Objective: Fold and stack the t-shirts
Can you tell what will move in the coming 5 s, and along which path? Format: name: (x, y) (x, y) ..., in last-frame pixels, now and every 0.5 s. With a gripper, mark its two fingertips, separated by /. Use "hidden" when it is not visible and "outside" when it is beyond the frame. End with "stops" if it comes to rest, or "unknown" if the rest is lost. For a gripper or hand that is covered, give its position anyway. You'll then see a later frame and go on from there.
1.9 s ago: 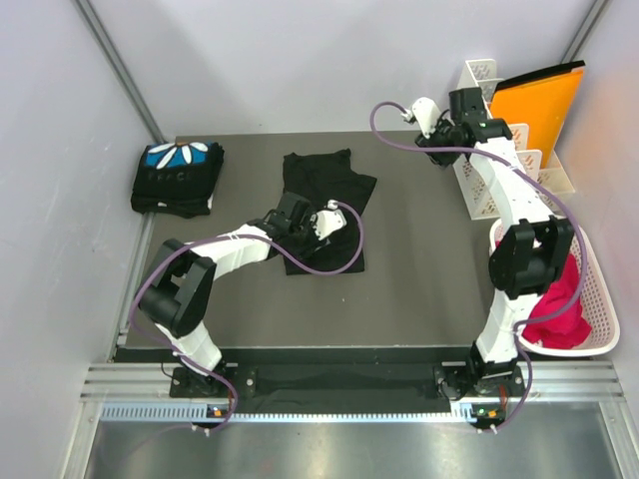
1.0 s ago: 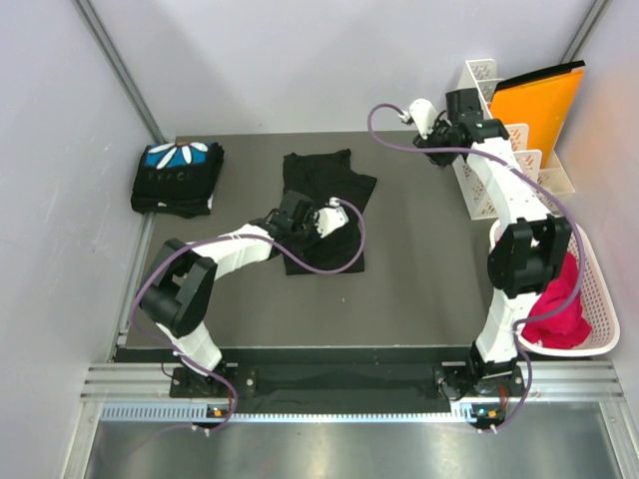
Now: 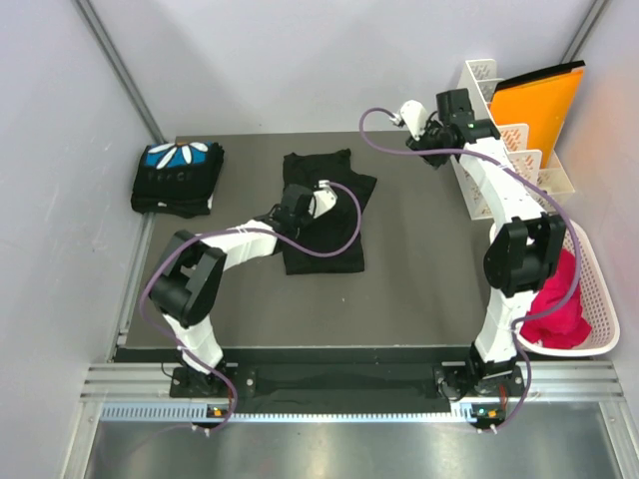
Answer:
robot's left gripper: (288, 214)/(288, 214) (264, 199)/(280, 211) (282, 205)/(292, 218) (272, 205)/(281, 215) (281, 212)/(289, 221) (284, 209)/(291, 218) (284, 206)/(292, 214) (285, 205)/(293, 214) (286, 208)/(294, 218) (287, 216)/(293, 224) (292, 216)/(292, 216)
robot's right gripper: (426, 161)/(431, 153) (422, 165)/(429, 155) (400, 200)/(405, 192) (378, 205)/(382, 198) (357, 212)/(361, 205) (356, 209)/(359, 203) (349, 212)/(352, 206) stops

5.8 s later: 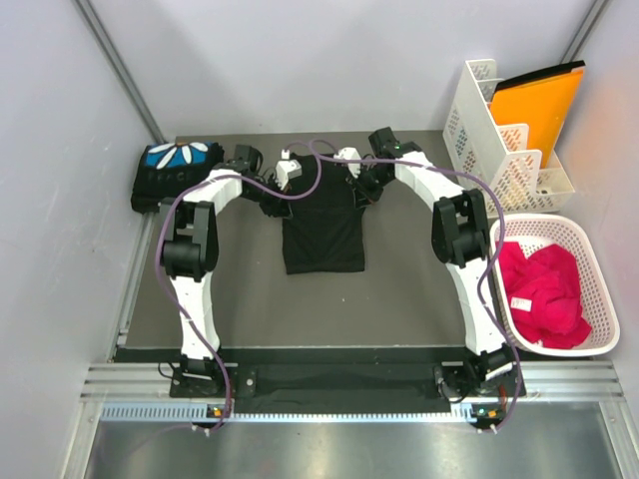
plain black t-shirt: (324, 211) (324, 211) (324, 211) (324, 211) (324, 211) (324, 211) (324, 211) (324, 211) (324, 211) (324, 223) (326, 246)
robot's left gripper: (292, 215)/(292, 215) (291, 214)/(291, 214) (284, 208)/(293, 219) (255, 195)/(271, 209) (217, 182)/(243, 195) (195, 171)/(224, 183) (192, 167)/(222, 178) (188, 163)/(219, 175) (180, 159)/(211, 171) (176, 157)/(208, 170) (177, 154)/(209, 166)
robot's right gripper: (356, 207)/(356, 207) (357, 204)/(357, 204) (357, 207)/(361, 199) (366, 202)/(372, 189) (346, 244)/(346, 227) (331, 272)/(327, 254) (332, 277)/(329, 259) (324, 268)/(323, 250) (323, 261)/(322, 257) (329, 275)/(328, 273) (334, 284)/(333, 283)

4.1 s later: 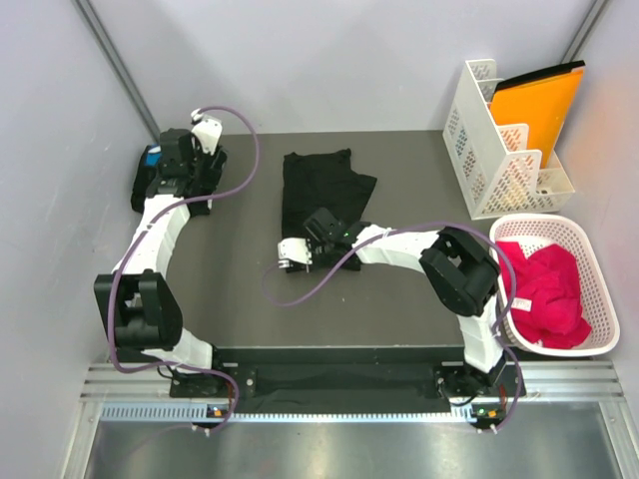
plain black t-shirt: (324, 211) (324, 225) (326, 250) (328, 254) (328, 252) (327, 249) (327, 245) stops
robot's left gripper: (178, 159)/(210, 171) (176, 158)/(208, 170) (177, 153)/(209, 166) (179, 151)/(211, 163) (181, 153)/(213, 165) (184, 156)/(215, 168) (184, 154)/(216, 166) (185, 154)/(216, 165) (186, 154)/(217, 165) (182, 147)/(214, 159) (185, 148)/(216, 161)
robot's right gripper: (323, 261)/(322, 258) (330, 276)/(329, 274) (334, 287)/(333, 285) (331, 273)/(330, 271) (332, 246)/(331, 244) (325, 233)/(324, 231) (325, 221)/(324, 219) (325, 214)/(323, 203) (316, 223)/(316, 223) (312, 243)/(312, 243) (299, 217)/(299, 217)

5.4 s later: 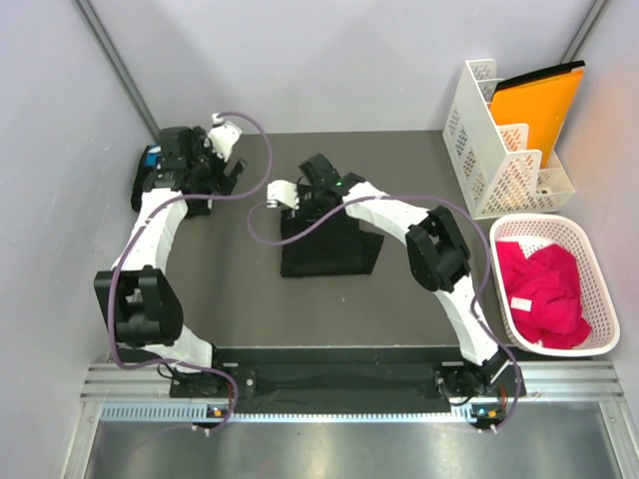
robot's left gripper: (210, 158)/(237, 178) (275, 191)/(285, 213) (284, 195)/(293, 214) (286, 202)/(293, 219) (285, 202)/(292, 218) (286, 206)/(291, 221) (289, 217)/(289, 217) (289, 217)/(289, 217) (289, 217)/(289, 217) (290, 213)/(290, 213) (289, 205)/(289, 205)
robot's right gripper: (307, 215)/(308, 202) (373, 199)/(379, 185) (365, 217)/(370, 205) (352, 218)/(356, 207) (351, 224)/(354, 215) (347, 224)/(350, 217) (349, 220)/(349, 220) (348, 222)/(348, 221) (350, 220)/(350, 220) (349, 215)/(349, 215) (348, 210)/(348, 210)

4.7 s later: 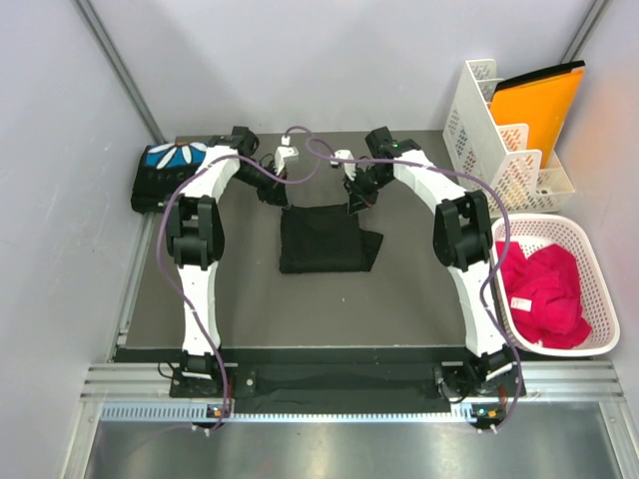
robot's left gripper: (290, 207)/(290, 207) (289, 204)/(289, 204) (286, 211)/(286, 212) (269, 189)/(281, 202) (268, 190)/(278, 205) (276, 232)/(276, 232) (289, 252)/(289, 252) (292, 255)/(292, 255) (287, 257)/(287, 257) (283, 258)/(283, 258) (276, 256)/(276, 256)
robot's right gripper: (349, 213)/(349, 213) (349, 207)/(349, 207) (347, 203)/(352, 193) (354, 211)/(363, 194) (356, 208)/(357, 206) (352, 224)/(352, 224) (350, 235)/(350, 235) (345, 234)/(345, 234) (343, 233)/(343, 233) (346, 233)/(346, 233) (352, 231)/(352, 231)

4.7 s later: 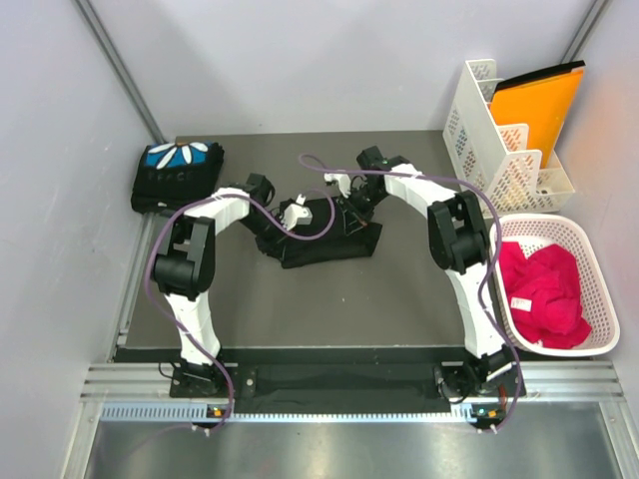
plain black t-shirt: (326, 232) (326, 231) (326, 231) (326, 231) (326, 231) (325, 227) (322, 222) (304, 198) (275, 162) (226, 113) (175, 93)
robot's left gripper: (282, 260)/(282, 260) (267, 247)/(267, 247) (276, 221)/(283, 242) (321, 244)/(322, 268) (327, 239)/(329, 263) (328, 227)/(334, 249) (332, 243)/(332, 243) (304, 183)/(304, 184) (275, 122)/(275, 123) (223, 87)/(223, 88) (173, 63)/(173, 64)
robot's right gripper: (348, 233)/(348, 233) (354, 230)/(356, 227) (379, 195)/(394, 171) (411, 175)/(431, 151) (416, 165)/(437, 140) (416, 156)/(436, 131) (416, 156)/(436, 131) (419, 156)/(440, 131) (419, 160)/(439, 136) (418, 169)/(439, 145) (417, 169)/(437, 146)

